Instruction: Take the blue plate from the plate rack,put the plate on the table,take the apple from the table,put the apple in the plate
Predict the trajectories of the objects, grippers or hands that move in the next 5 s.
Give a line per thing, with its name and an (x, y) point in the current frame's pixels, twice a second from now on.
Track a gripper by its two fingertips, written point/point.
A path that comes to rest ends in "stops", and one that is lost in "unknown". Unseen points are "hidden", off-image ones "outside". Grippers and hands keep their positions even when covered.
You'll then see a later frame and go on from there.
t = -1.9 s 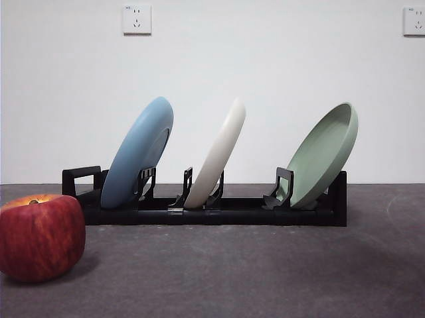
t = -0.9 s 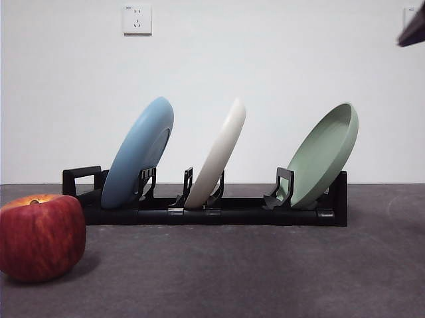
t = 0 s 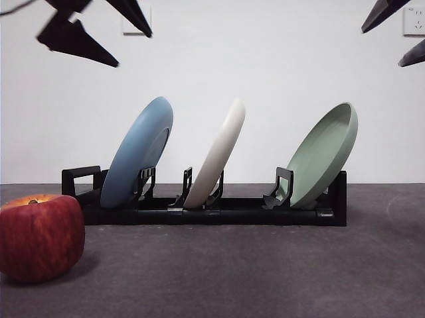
blue plate: (137, 152) (137, 152) (139, 124) (123, 4) (164, 38) (212, 134) (229, 208) (239, 254) stops
left gripper: (150, 36)/(118, 65) (168, 98)/(138, 111) (168, 108)/(161, 107) outside outside (265, 119)/(258, 110) (290, 219)/(283, 209) (331, 246)/(290, 227) outside outside outside
right gripper: (363, 31)/(399, 65) (363, 32)/(400, 65) (367, 36)/(406, 66) (367, 33)/(405, 62) outside outside outside outside (355, 0)/(408, 14) (250, 5)/(310, 46) (100, 23)/(177, 81)

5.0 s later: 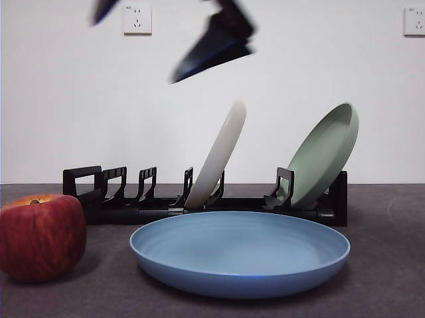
red apple: (41, 238) (41, 238) (44, 234) (139, 118) (214, 167) (217, 226) stops
right gripper: (93, 25)/(171, 82) (0, 155)/(84, 185) (4, 237)/(79, 231) (106, 123)/(164, 125) (182, 174)/(243, 167) (183, 239)/(246, 222) (192, 181)/(260, 181) (199, 69)/(268, 91) outside outside outside

